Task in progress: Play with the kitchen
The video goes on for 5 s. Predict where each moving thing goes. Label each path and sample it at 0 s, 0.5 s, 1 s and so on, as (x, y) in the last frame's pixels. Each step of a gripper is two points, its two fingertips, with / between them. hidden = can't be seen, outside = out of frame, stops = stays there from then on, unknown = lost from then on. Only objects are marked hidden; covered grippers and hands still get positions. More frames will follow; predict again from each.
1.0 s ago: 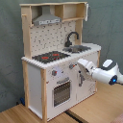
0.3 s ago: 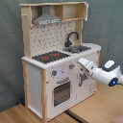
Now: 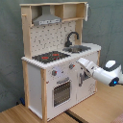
gripper: (77, 62)/(81, 67) (79, 65)/(83, 70) (80, 62)/(84, 67) (78, 65)/(82, 69) (74, 69)/(79, 72) (69, 71)/(75, 73) (65, 72)/(72, 72) (63, 72)/(71, 71) (62, 74)/(70, 71) (57, 75)/(65, 72) (53, 76)/(61, 73)

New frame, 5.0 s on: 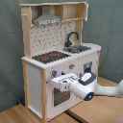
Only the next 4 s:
gripper: (53, 76)/(61, 73) (50, 74)/(58, 71) (53, 72)/(53, 72) (54, 72)/(54, 72) (54, 72)/(54, 72) (54, 73)/(54, 73) (54, 73)/(54, 73) (54, 73)/(54, 73) (51, 70)/(56, 77)

